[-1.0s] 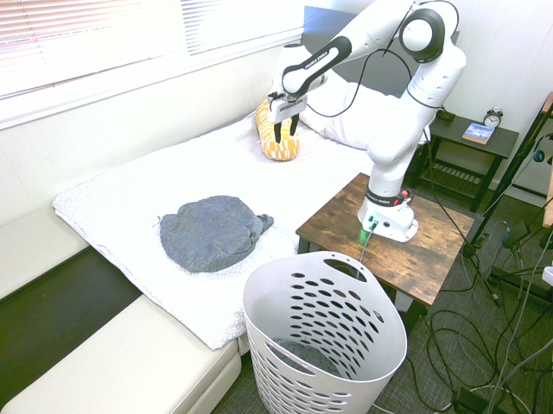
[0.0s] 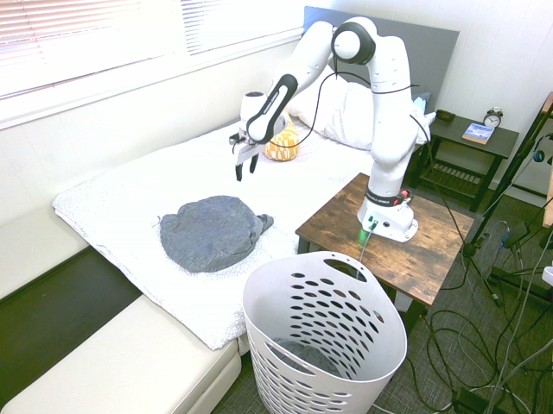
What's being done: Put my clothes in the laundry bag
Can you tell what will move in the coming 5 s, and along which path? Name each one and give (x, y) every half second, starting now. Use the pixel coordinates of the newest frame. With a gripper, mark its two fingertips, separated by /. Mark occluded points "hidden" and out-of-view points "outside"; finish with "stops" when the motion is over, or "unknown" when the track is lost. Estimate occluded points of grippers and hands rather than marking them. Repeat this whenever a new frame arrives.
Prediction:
gray shirt: (213, 234) (213, 234) (213, 234) (213, 235) (213, 235) (213, 235) (213, 235) (208, 230) (221, 237) (265, 265) (308, 294)
robot gripper: (239, 180)/(251, 173) (237, 200)/(249, 192) (234, 219)/(246, 212) (237, 232)/(249, 225) (239, 234)/(249, 228) (241, 234)/(246, 231) (240, 231)/(243, 229) (227, 211)/(230, 209) (232, 200)/(235, 197) (277, 217)/(280, 214) (323, 234)/(326, 232)

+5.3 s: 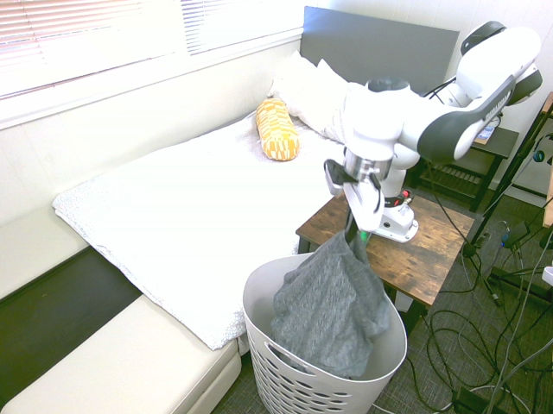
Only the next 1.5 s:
gray shirt: (331, 310) (325, 328) (319, 347) (315, 359)
robot gripper: (347, 243)/(350, 241) (320, 231)/(322, 227) (292, 218)/(295, 213) (274, 210)/(276, 204)

